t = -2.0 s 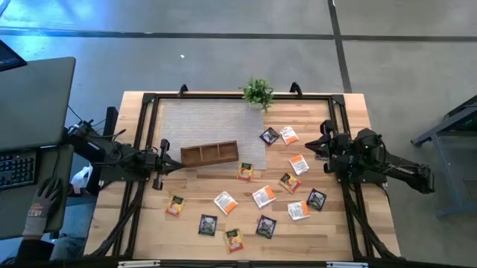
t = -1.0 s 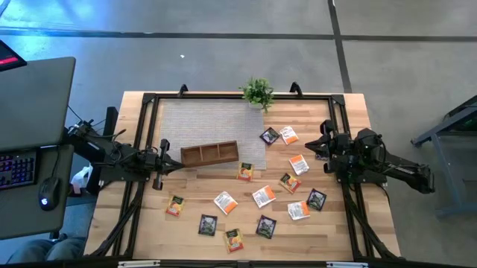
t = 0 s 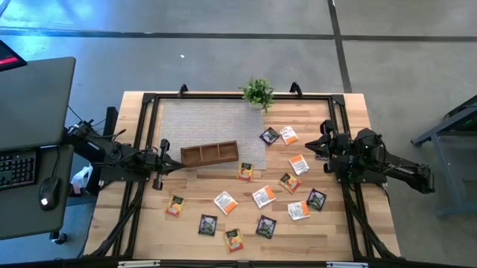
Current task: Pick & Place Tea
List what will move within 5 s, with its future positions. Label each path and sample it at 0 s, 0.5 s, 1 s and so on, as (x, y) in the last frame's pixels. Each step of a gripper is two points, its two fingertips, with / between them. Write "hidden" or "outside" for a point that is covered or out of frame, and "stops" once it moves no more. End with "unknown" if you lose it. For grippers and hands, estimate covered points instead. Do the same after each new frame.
robot's left gripper: (185, 167)/(185, 167) (185, 167)/(185, 167) (185, 167)/(185, 167) (185, 167)/(185, 167) (185, 167)/(185, 167) (185, 167)/(185, 167) (184, 165)/(184, 165) (183, 161)/(183, 161) (182, 162)/(182, 162) (180, 148)/(180, 154) (179, 145)/(179, 152)

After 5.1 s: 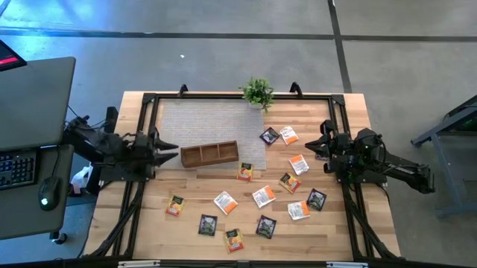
yellow and red tea packet: (175, 205) (175, 205) (175, 205) (175, 205) (177, 204) (185, 195) (193, 186) (195, 174) (196, 159) (195, 149) (192, 145)
robot's left gripper: (180, 149)/(179, 156) (185, 175)/(186, 180) (179, 187)/(179, 192) (173, 193)/(174, 198) (171, 194)/(172, 199) (171, 194)/(171, 194) (186, 181)/(186, 181) (190, 173)/(190, 173) (196, 158)/(196, 158) (187, 145)/(187, 145) (181, 144)/(181, 144)
robot's right gripper: (305, 146)/(305, 145) (305, 146)/(305, 145) (305, 146)/(305, 145) (305, 145)/(305, 144) (306, 145)/(306, 144) (307, 144)/(307, 143) (309, 127)/(309, 126) stops

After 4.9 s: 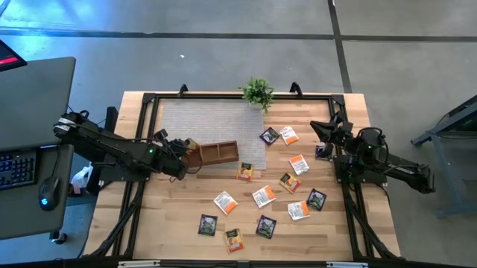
yellow and red tea packet: (192, 147) (194, 140) (195, 139) (195, 139) (199, 142) (199, 136) (195, 139) hidden hidden hidden hidden
robot's left gripper: (181, 144)/(181, 144) (185, 149)/(185, 150) (188, 140)/(192, 144) (189, 138)/(193, 140) (190, 143)/(192, 144) (193, 132)/(193, 132) (190, 139)/(190, 139) (188, 153)/(188, 153) (189, 155)/(189, 155) (186, 155)/(191, 157) (187, 150)/(191, 151)
robot's right gripper: (310, 123)/(310, 122) (307, 127)/(308, 124) (287, 138)/(287, 130) (263, 145)/(264, 138) (257, 148)/(258, 141) (256, 147)/(257, 140) (256, 147)/(257, 140) (256, 147)/(257, 140) (256, 147)/(257, 140) (256, 148)/(257, 141) (265, 139)/(268, 133)

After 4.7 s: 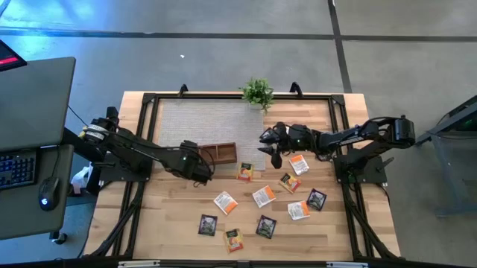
dark purple tea packet: (270, 136) (269, 136) (267, 136) (268, 136) (269, 136) (271, 137) (267, 139) (264, 141) (240, 143) (216, 151) (210, 152)
robot's left gripper: (187, 154)/(191, 155) (188, 146)/(191, 148) (189, 145)/(192, 147) (188, 144)/(192, 146) (189, 142)/(192, 145) (189, 142)/(192, 145) (189, 143)/(192, 145) (189, 143)/(192, 146) (189, 137)/(193, 140) (180, 142)/(182, 144) (180, 155)/(181, 155)
robot's right gripper: (258, 148)/(259, 141) (268, 136)/(272, 130) (267, 133)/(271, 128) (270, 136)/(270, 135) (273, 133)/(274, 131) (274, 140)/(278, 133) (273, 139)/(275, 136) (269, 140)/(269, 140) (238, 139)/(238, 139) (212, 142)/(212, 142) (207, 149)/(207, 149)

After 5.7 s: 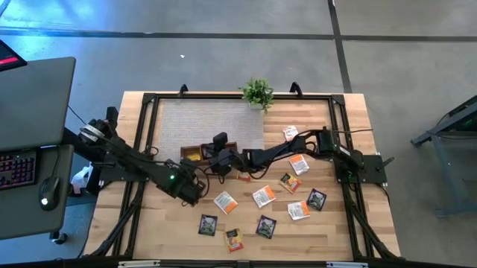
yellow and red tea packet: (244, 172) (244, 172) (244, 172) (244, 172) (244, 172) (244, 172) (245, 172) (246, 171) (246, 171) (245, 174) (224, 162)
robot's left gripper: (191, 173)/(191, 173) (192, 163)/(192, 163) (188, 150)/(188, 150) (187, 134)/(187, 134) (184, 123)/(184, 123) (191, 128)/(191, 128) (192, 129)/(192, 129) (191, 129)/(191, 129) (191, 129)/(191, 129) (191, 129)/(191, 129) (190, 122)/(190, 122)
robot's right gripper: (209, 150)/(208, 145) (212, 146)/(212, 141) (213, 151)/(213, 146) (231, 136)/(231, 131) (267, 158)/(268, 152) (263, 166)/(264, 160) (250, 167)/(251, 161) (249, 168)/(250, 162) (252, 166)/(252, 163) (248, 167)/(248, 167) (225, 158)/(225, 158)

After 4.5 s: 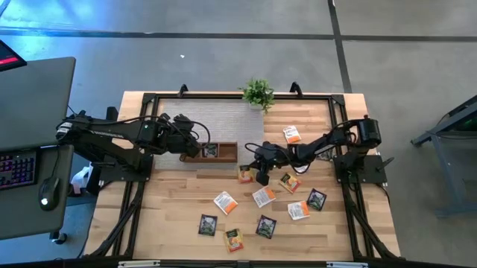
yellow and red tea packet: (245, 174) (224, 162) hidden hidden hidden hidden hidden (193, 150) stops
robot's left gripper: (191, 129)/(191, 129) (190, 122)/(190, 122) (190, 116)/(190, 116) stops
robot's right gripper: (248, 167)/(248, 167) (225, 158)/(225, 158) (196, 147)/(196, 147) (194, 144)/(194, 144) (196, 140)/(196, 139) (196, 142)/(197, 137) (239, 136)/(239, 130) (275, 165)/(276, 159) (289, 166)/(290, 160) (312, 150)/(316, 144) (289, 161)/(290, 154)

